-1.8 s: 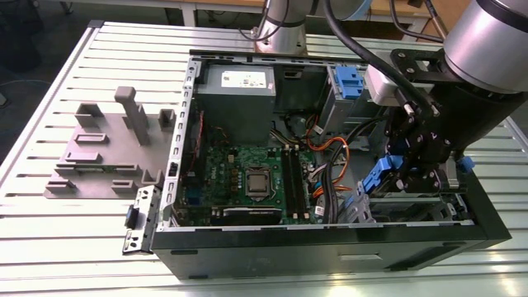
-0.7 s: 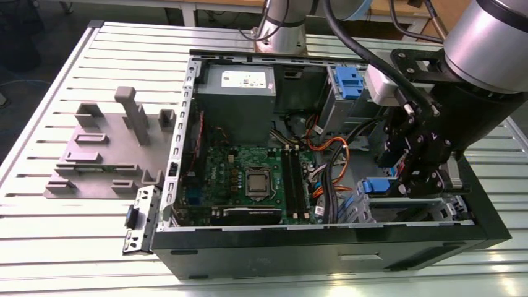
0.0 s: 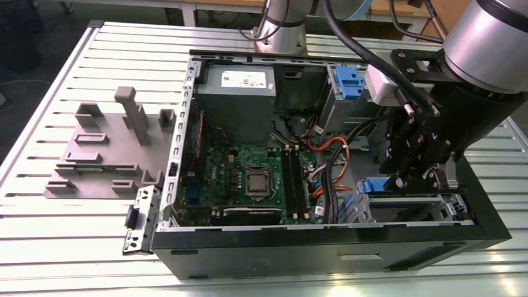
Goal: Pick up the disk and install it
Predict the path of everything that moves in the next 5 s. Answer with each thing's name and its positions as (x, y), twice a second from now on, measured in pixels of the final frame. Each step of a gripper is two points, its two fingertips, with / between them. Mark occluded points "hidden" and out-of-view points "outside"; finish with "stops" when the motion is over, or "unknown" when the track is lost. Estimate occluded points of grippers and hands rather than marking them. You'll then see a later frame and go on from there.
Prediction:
gripper: (386, 169)/(392, 189) (388, 178)/(389, 181) (389, 179)/(389, 180) (389, 180)/(389, 180) (389, 180)/(389, 180) (392, 180)/(392, 180) (404, 180)/(404, 181) (417, 181)/(417, 181) (428, 182)/(428, 182) stops

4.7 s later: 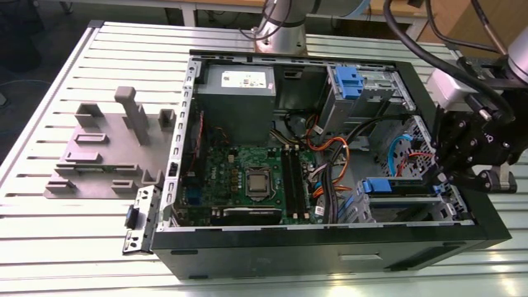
gripper: (430, 180)/(430, 181) (431, 177)/(431, 177) (431, 173)/(432, 173) (433, 171)/(433, 171) (436, 169)/(436, 169) (435, 166)/(435, 166) (434, 162)/(434, 162) (433, 159)/(433, 159) stops

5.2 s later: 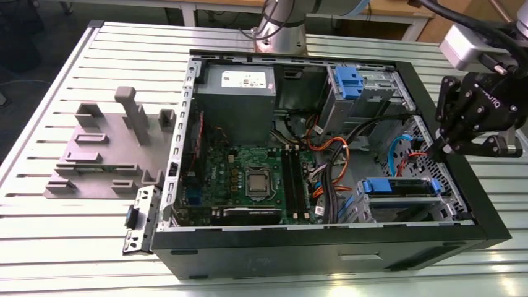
gripper: (434, 155)/(434, 155) (436, 155)/(436, 156) (435, 151)/(440, 159) (436, 151)/(442, 161) (435, 150)/(443, 162) (435, 150)/(444, 163) (436, 152)/(446, 163) (435, 150)/(445, 162) (433, 149)/(443, 161) stops

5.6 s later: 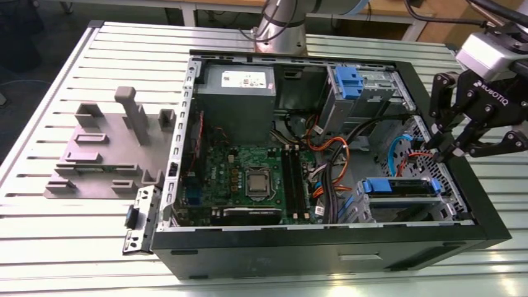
gripper: (431, 148)/(442, 159) (432, 149)/(443, 161) (432, 150)/(443, 161) (431, 149)/(442, 160) (432, 149)/(442, 160) (433, 152)/(444, 162) (433, 153)/(445, 163) (435, 154)/(446, 164) (434, 154)/(446, 164) (434, 155)/(445, 165) (437, 159)/(441, 163)

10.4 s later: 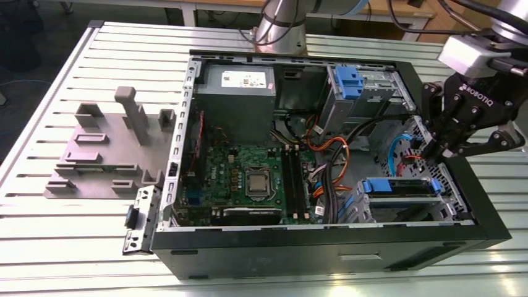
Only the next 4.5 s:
gripper: (427, 157)/(432, 162) (427, 159)/(431, 163) (426, 161)/(431, 165) (424, 161)/(428, 166) (423, 162)/(427, 167) (424, 165)/(428, 170) (425, 167)/(429, 172) (424, 167)/(429, 172) (421, 168)/(426, 173) (420, 168)/(424, 173)

